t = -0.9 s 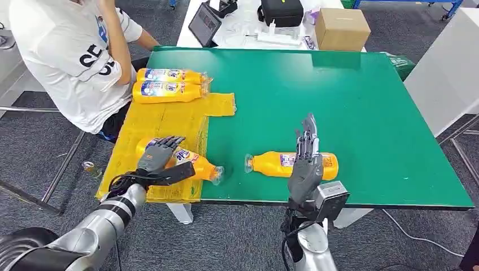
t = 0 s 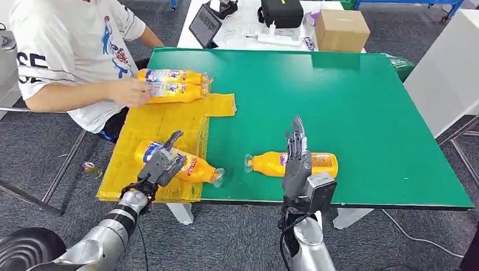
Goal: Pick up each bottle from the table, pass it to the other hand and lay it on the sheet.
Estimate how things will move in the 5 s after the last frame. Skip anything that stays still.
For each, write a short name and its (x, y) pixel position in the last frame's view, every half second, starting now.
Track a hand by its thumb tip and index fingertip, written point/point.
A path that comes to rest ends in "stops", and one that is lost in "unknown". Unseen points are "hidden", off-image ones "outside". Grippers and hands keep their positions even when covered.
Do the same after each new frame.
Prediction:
orange detergent bottle: (179, 162) (179, 162) (162, 114) (161, 111) stops
orange detergent bottle: (293, 165) (293, 165) (293, 165) (291, 162) (287, 161) (285, 158) (282, 157) (268, 162) (282, 150) (303, 134) (323, 118)
left robot hand: (185, 157)/(181, 133) (153, 132)/(111, 103) (155, 126)/(95, 94) (167, 127)/(113, 94) (176, 129)/(127, 95) (182, 131)/(137, 96) (184, 133)/(140, 95) (188, 134)/(146, 96) (192, 138)/(156, 102) (195, 144)/(168, 109) (199, 149)/(180, 116)
right robot hand: (287, 134)/(298, 116) (257, 168)/(275, 133) (292, 177)/(307, 141) (302, 177)/(311, 140) (308, 179)/(308, 144) (309, 179)/(305, 148) (306, 179)/(303, 150) (292, 184)/(296, 153) (298, 178)/(311, 150) (307, 169)/(332, 144) (317, 159)/(352, 138)
human hand on the left: (148, 85)/(153, 92) (147, 133)/(145, 142) (134, 98)/(139, 106) (115, 59)/(130, 63) (102, 40)/(114, 44) (100, 19)/(107, 18) (94, 2)/(100, 0) outside outside outside (106, 19)/(112, 21)
human hand on the right: outside outside outside outside (141, 28)/(147, 25) outside outside (113, 6)/(118, 1) outside outside outside

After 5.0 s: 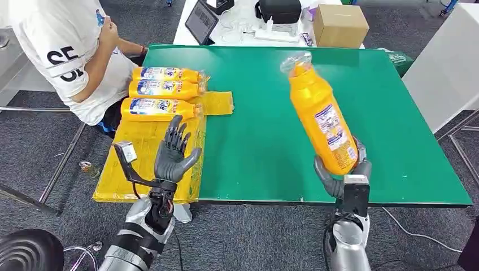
orange detergent bottle: (323, 118) (271, 135) (219, 151) (194, 157) (189, 158) (184, 143) (163, 130) (165, 148) (165, 158) (168, 160) (169, 161)
left robot hand: (199, 149)/(180, 116) (208, 160)/(194, 124) (218, 171)/(209, 132) (218, 173)/(213, 139) (213, 172)/(207, 146) (212, 156)/(194, 137) (188, 140)/(166, 124) (160, 156)/(165, 132) (161, 165)/(166, 143) (166, 166)/(171, 145) (179, 171)/(178, 140)
right robot hand: (317, 159)/(352, 138) (275, 175)/(303, 147) (233, 190)/(253, 157) (213, 196)/(228, 160) (209, 197)/(227, 162) (210, 201)/(225, 159) (250, 181)/(254, 149) (304, 143)/(314, 126) (313, 139)/(327, 123) (306, 139)/(318, 122) (298, 140)/(308, 122)
human hand on the left: (106, 19)/(112, 21) (109, 20)/(114, 23) (112, 21)/(117, 24) (113, 23)/(119, 26) (112, 25)/(117, 28) (114, 26)/(119, 29) (115, 26)/(120, 29) (114, 27)/(119, 29) (117, 28)/(122, 30) (119, 32)/(125, 34) (120, 35)/(126, 36)

